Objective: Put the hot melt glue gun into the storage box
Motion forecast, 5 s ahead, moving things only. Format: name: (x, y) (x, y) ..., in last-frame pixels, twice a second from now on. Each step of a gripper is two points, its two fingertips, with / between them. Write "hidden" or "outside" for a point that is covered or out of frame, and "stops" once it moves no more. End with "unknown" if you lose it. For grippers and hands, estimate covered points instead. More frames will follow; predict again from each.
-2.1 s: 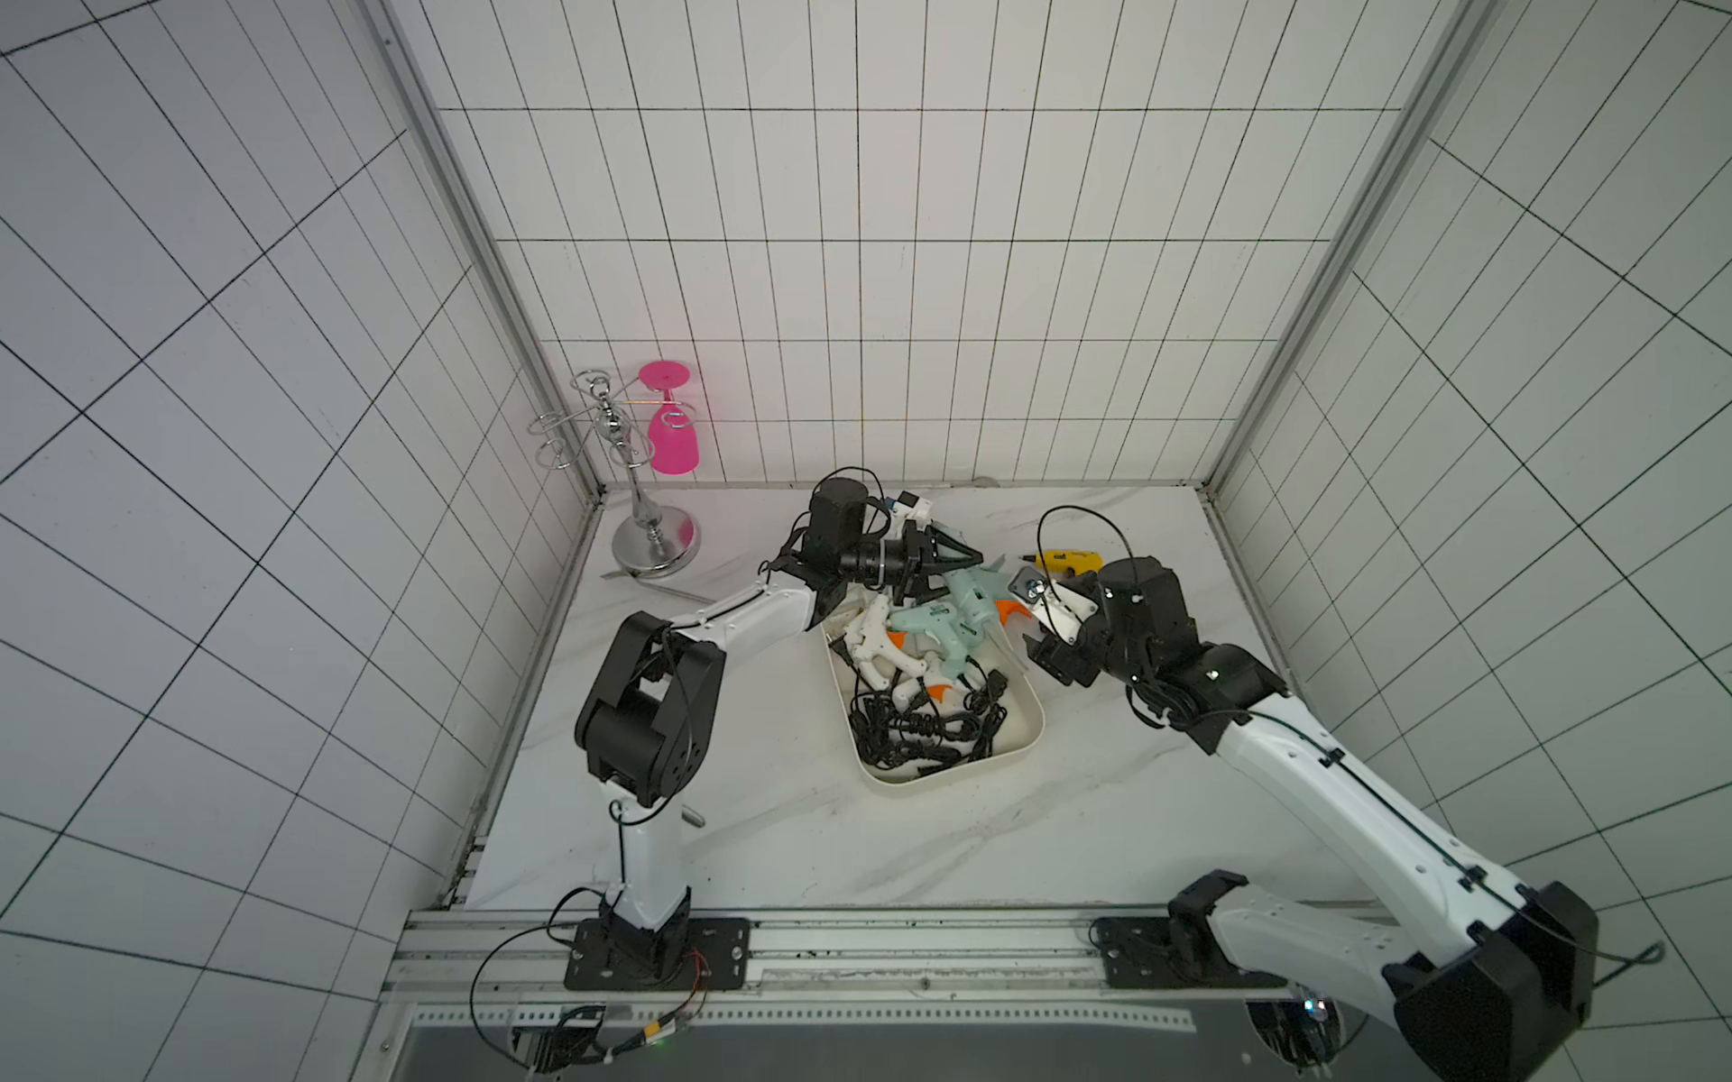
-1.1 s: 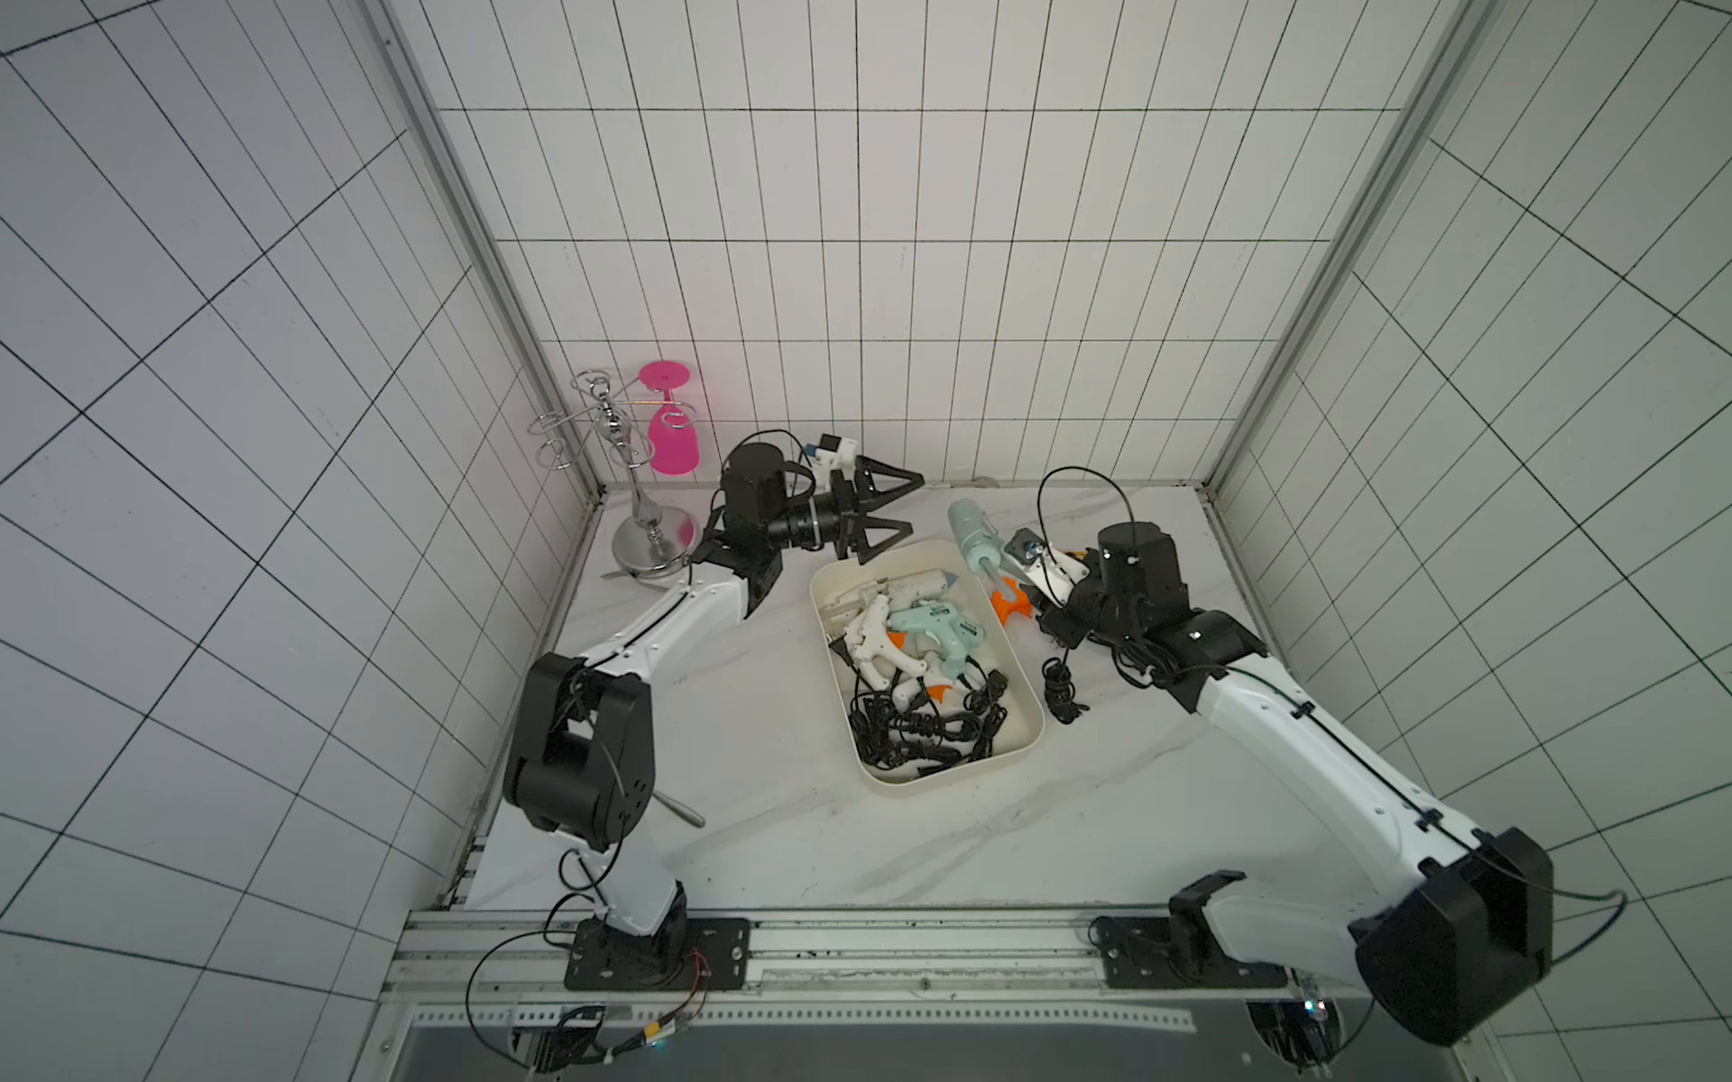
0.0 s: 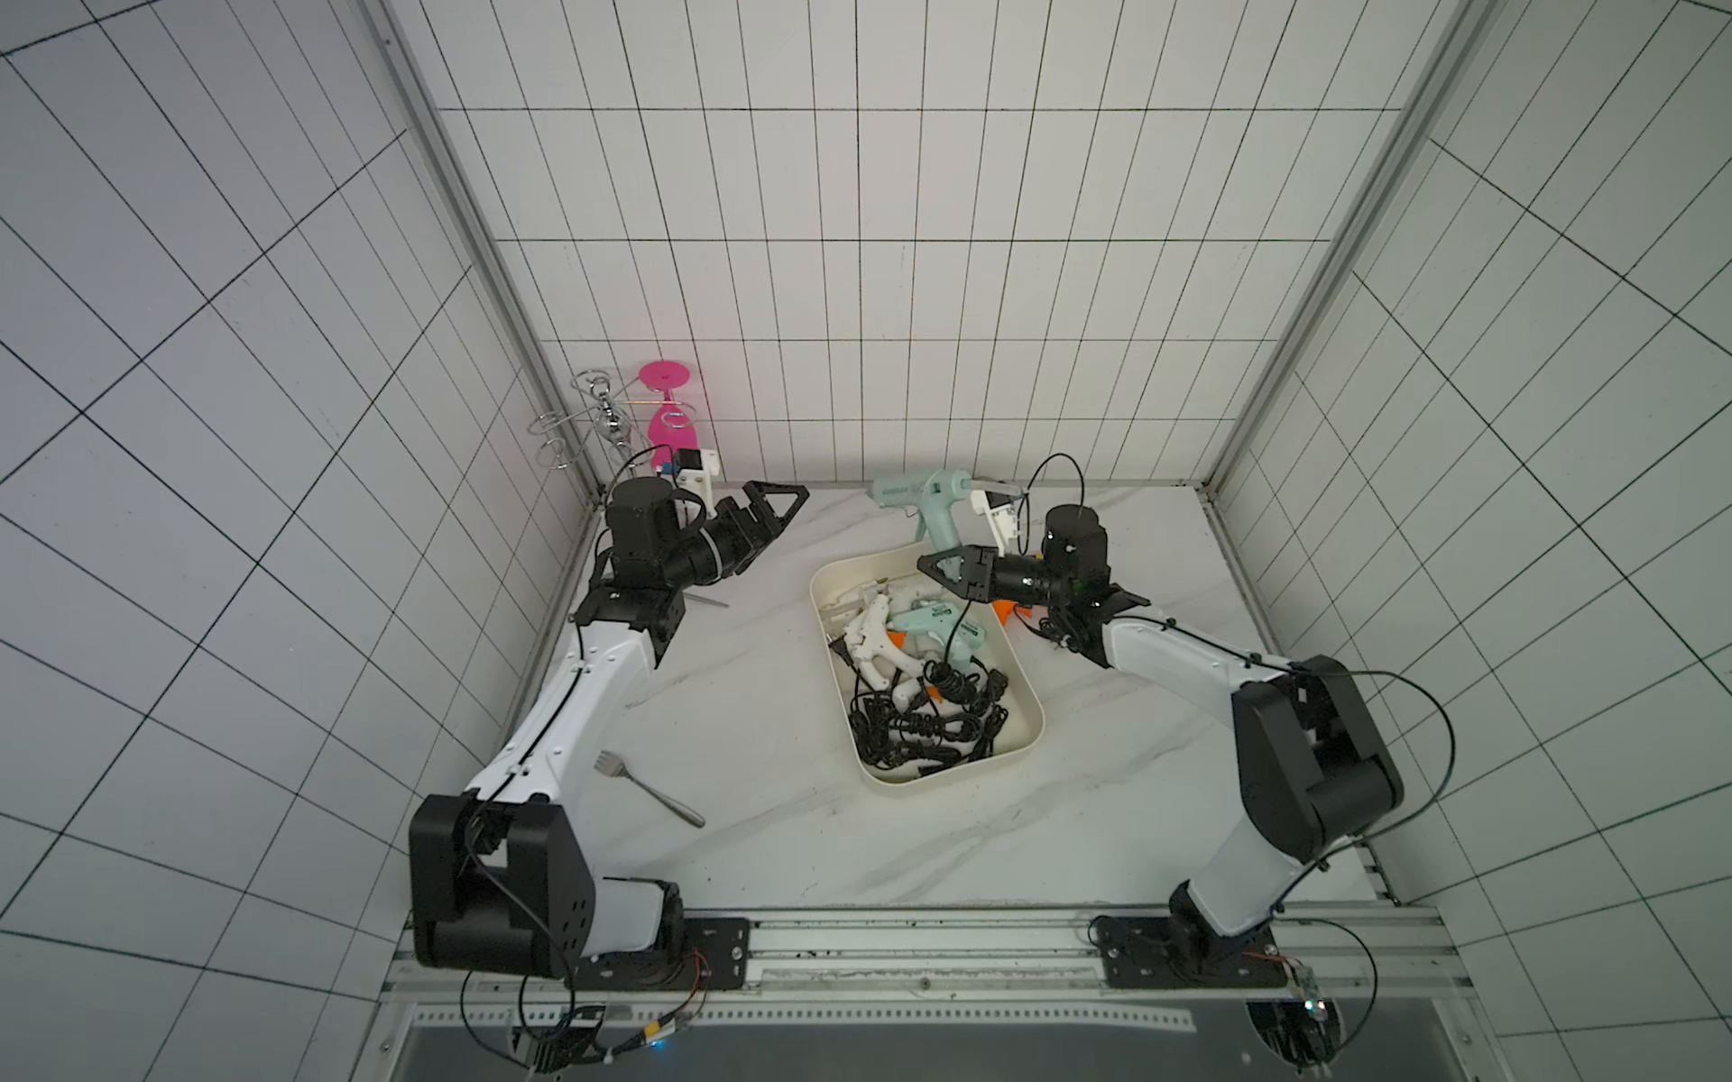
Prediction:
large mint green glue gun: (931, 506) (923, 555) (921, 580) (919, 599) (914, 614) (912, 617) (912, 619) (909, 616) (897, 609) stops
yellow glue gun: hidden (1072, 571) (1072, 571) hidden hidden (1072, 571) (1072, 571) (1072, 571) (1075, 569) (1094, 522) (1049, 493)
robot's left gripper: (774, 524)/(804, 492) (777, 551)/(808, 517) (797, 586)/(831, 553) (804, 596)/(840, 565) (805, 593)/(842, 563) (839, 608)/(881, 585) (896, 631)/(941, 635) (884, 630)/(929, 636) (859, 633)/(908, 646) (849, 558)/(911, 574) (858, 507)/(908, 513)
robot's right gripper: (919, 561)/(926, 560) (913, 603)/(918, 608) (912, 627)/(916, 638) (918, 643)/(949, 677) (954, 674)/(1005, 689) (987, 623)/(1043, 626) (1091, 582)/(1150, 595) (1086, 586)/(1130, 593) (1076, 589)/(1108, 590) (1087, 574)/(1106, 576) (1057, 501)/(1067, 510)

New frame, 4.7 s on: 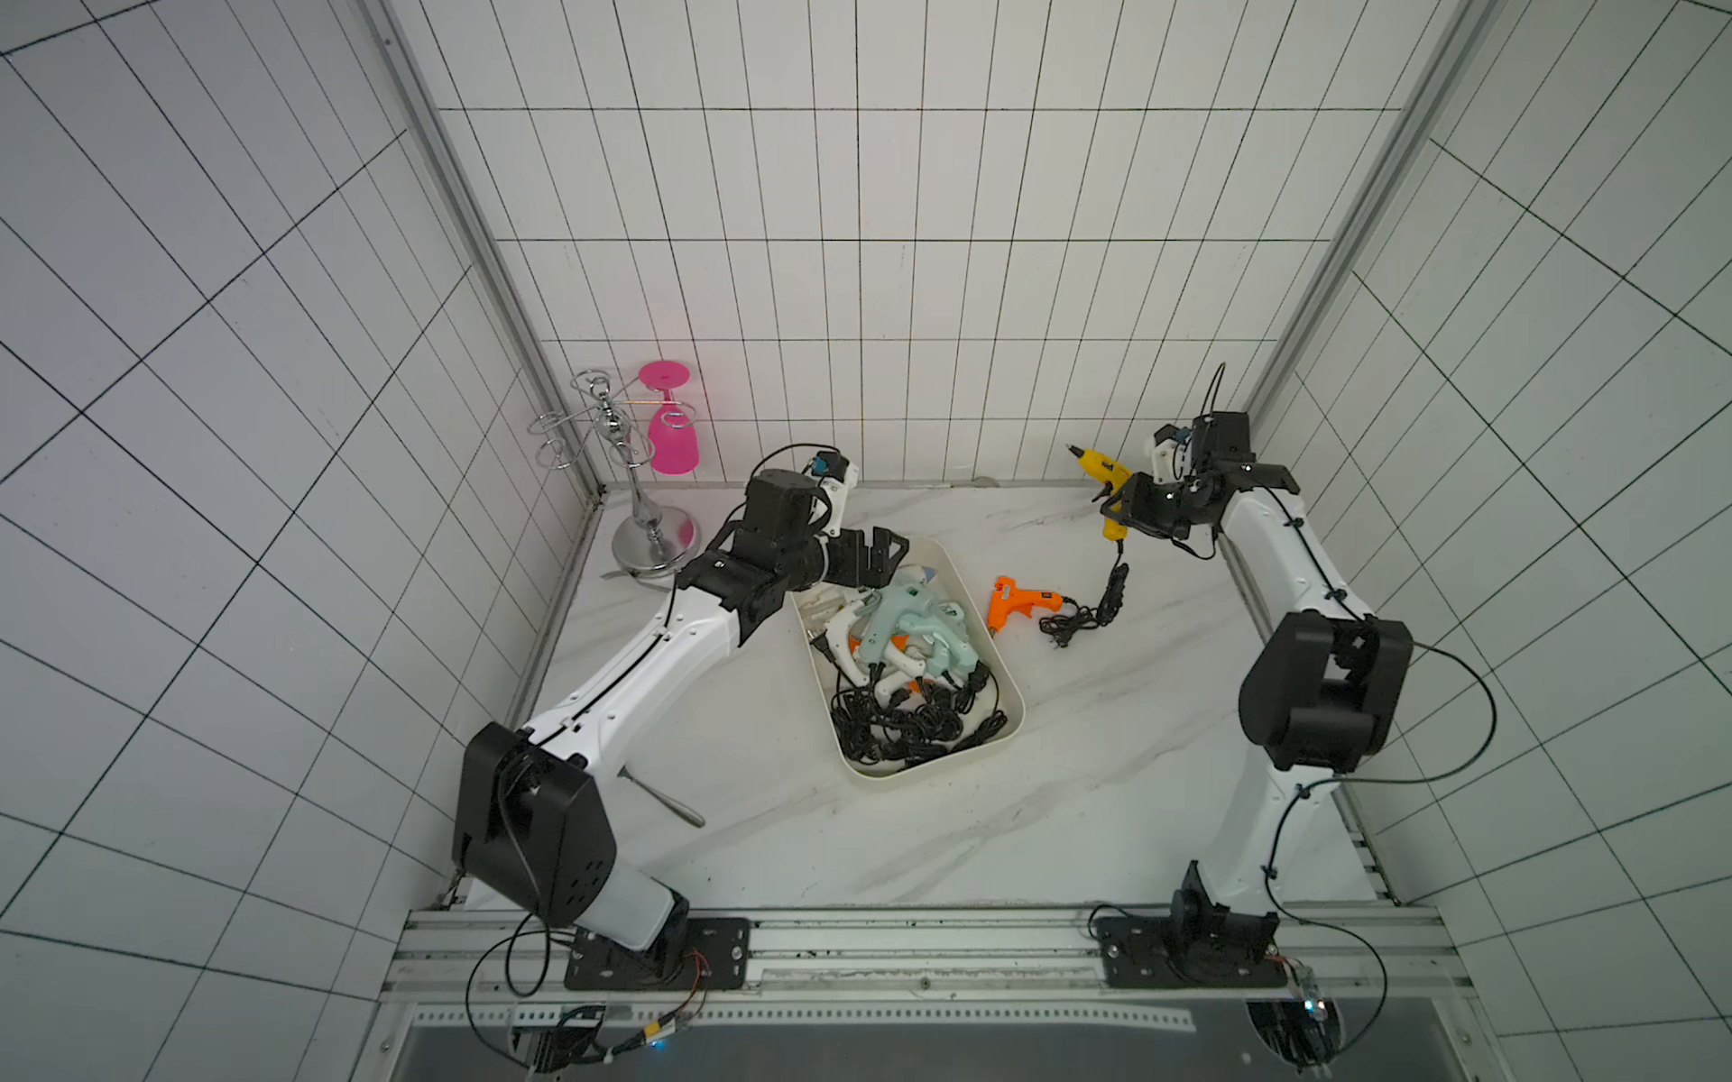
large mint green glue gun: (890, 606) (890, 606) (890, 606) (890, 606) (890, 606) (889, 606) (875, 610) (860, 613) (852, 616) stops
yellow glue gun: (1107, 487) (999, 498) (936, 546) (932, 560) (902, 644) (882, 693) (871, 700) (861, 706) stops
robot's left gripper: (847, 537)/(905, 545) (886, 490)/(932, 504) (909, 495)/(951, 518) (924, 523)/(940, 532) (875, 616)/(895, 614) (849, 684)/(869, 674) (827, 705)/(848, 693) (799, 697)/(853, 684) (841, 655)/(907, 662) (940, 678)/(986, 691) (917, 712)/(963, 737)
robot's right gripper: (1100, 510)/(1117, 516) (997, 524)/(1002, 535) (940, 568)/(940, 579) (937, 568)/(938, 594) (1050, 542)/(1072, 582) (1066, 568)/(1107, 600) (1053, 583)/(1102, 604) (1054, 621)/(1112, 611) (1052, 610)/(1102, 587) (1042, 617)/(1086, 593) (1036, 615)/(1078, 590)

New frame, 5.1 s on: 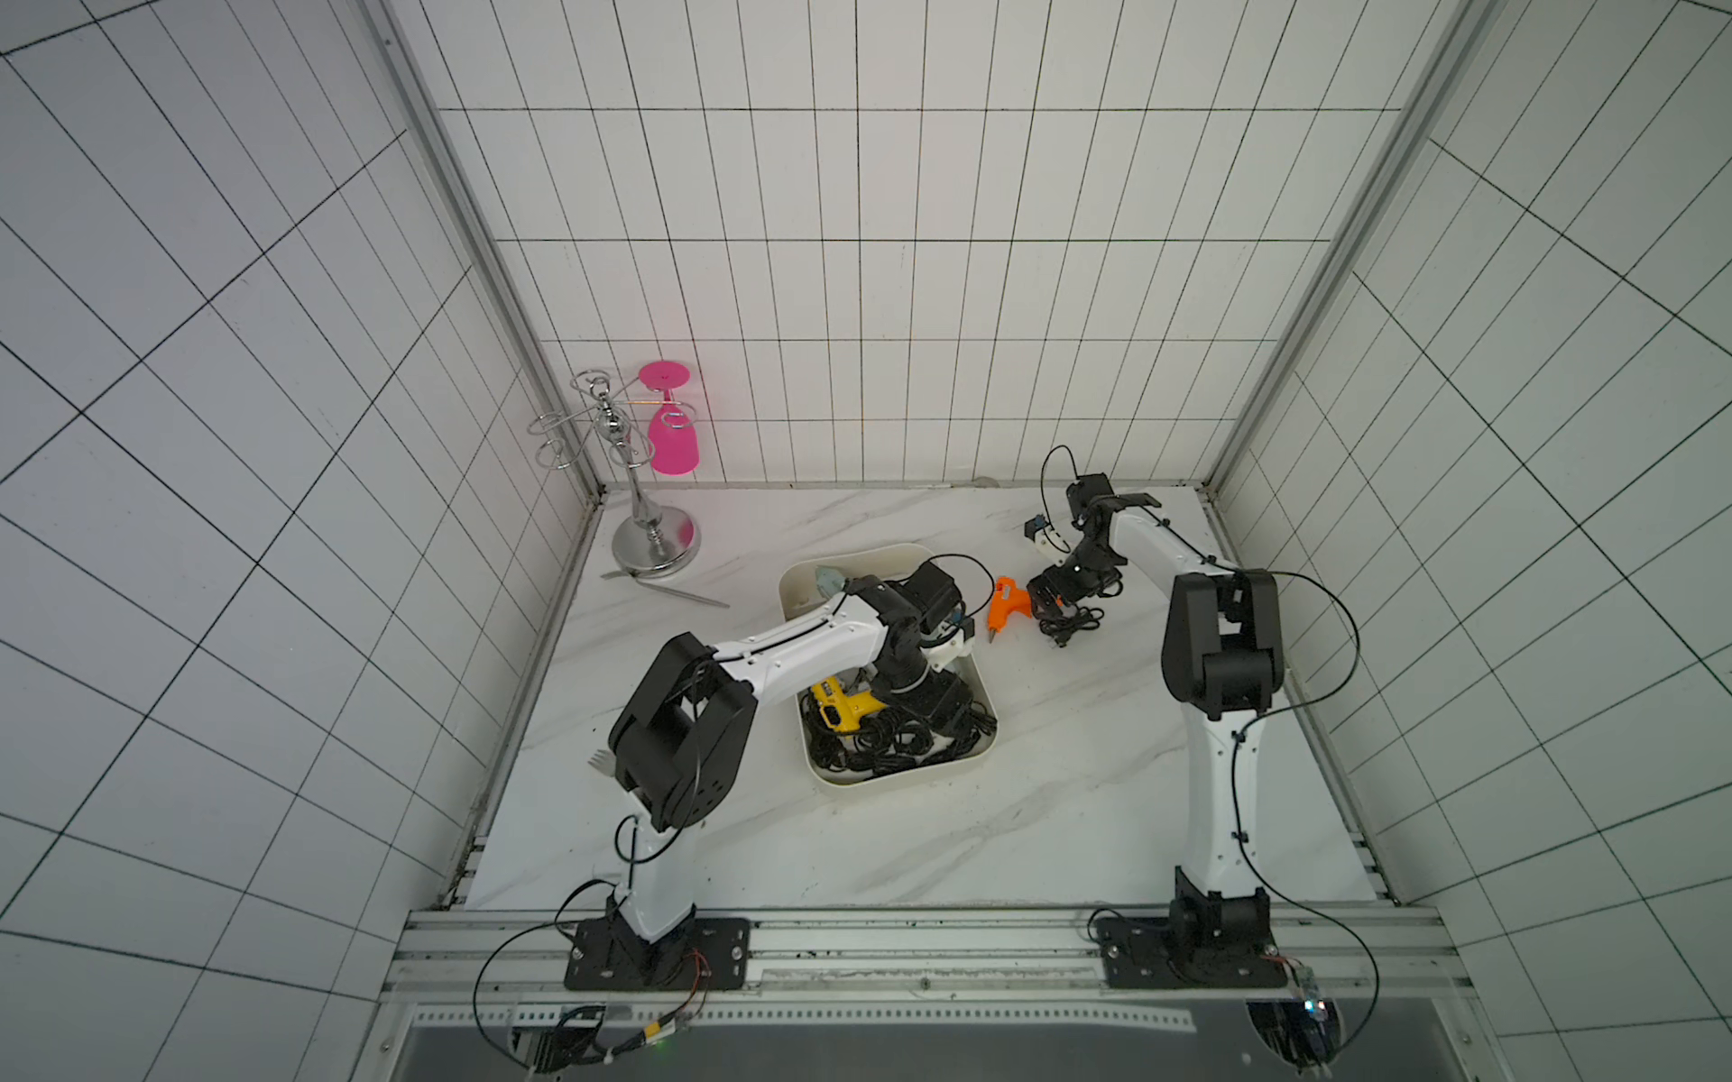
orange glue gun: (1015, 601) (1004, 598) (991, 595) (1016, 571) (983, 556) (955, 576) (951, 590) (921, 626) (900, 684) (889, 733) (877, 751)
robot's left gripper: (914, 709)/(960, 735) (900, 644)/(953, 674) (870, 605)/(927, 631) (853, 571)/(914, 592) (885, 541)/(938, 579) (915, 518)/(961, 561) (940, 550)/(950, 559) (879, 569)/(895, 569) (854, 678)/(868, 666) (847, 750)/(858, 733) (824, 754)/(873, 702)
robot's right gripper: (1034, 616)/(1076, 591) (1022, 619)/(1056, 598) (1018, 622)/(1031, 614) (1037, 590)/(1052, 591) (996, 587)/(1003, 595) (963, 613)/(967, 621) (956, 611)/(965, 631) (1037, 543)/(1065, 574) (1030, 584)/(1065, 615) (938, 647)/(979, 642) (941, 707)/(989, 683)

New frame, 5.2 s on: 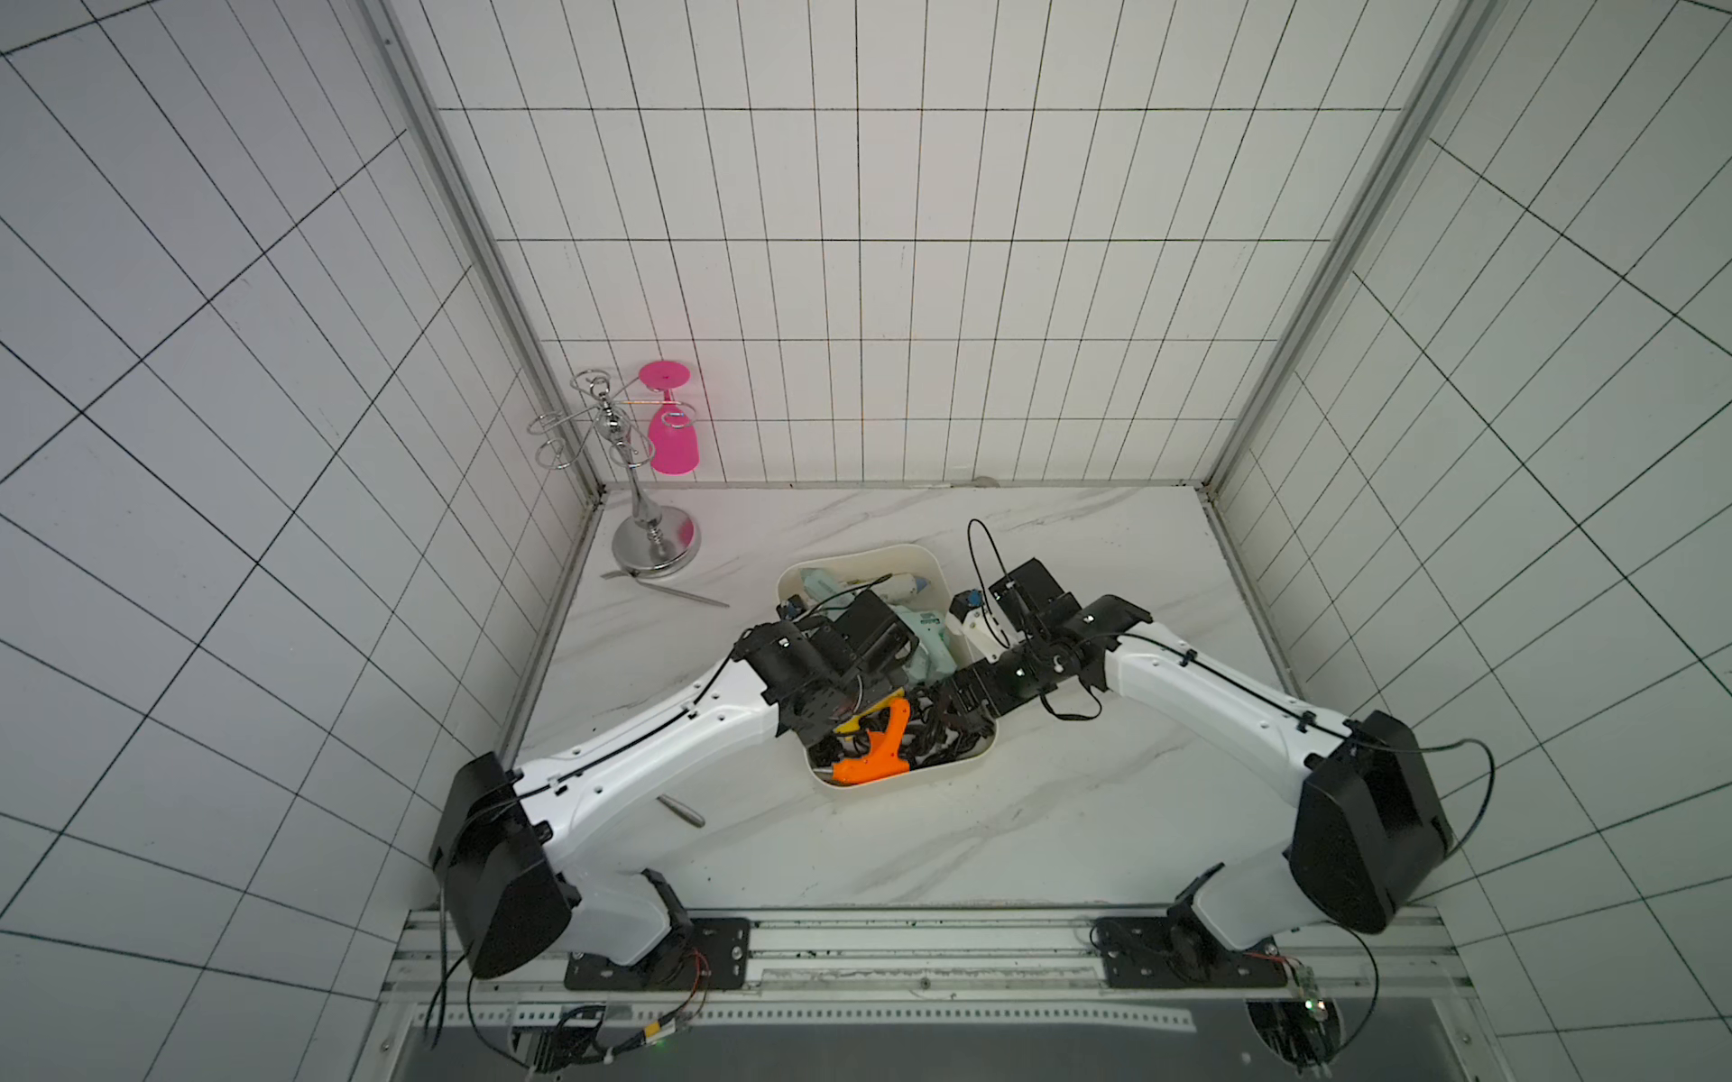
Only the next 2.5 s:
large mint green glue gun: (844, 617) (844, 617) (850, 614) (865, 608) stops
robot's left gripper: (821, 710)/(882, 670) (698, 652)/(762, 616) (789, 601)/(837, 580) (811, 577)/(864, 566) (633, 627)/(698, 609) (650, 622)/(714, 608)
robot's right gripper: (939, 716)/(989, 689) (964, 644)/(1020, 640) (973, 618)/(1024, 635) (1087, 588)/(1149, 609) (1139, 631)/(1204, 647) (1129, 629)/(1194, 640)

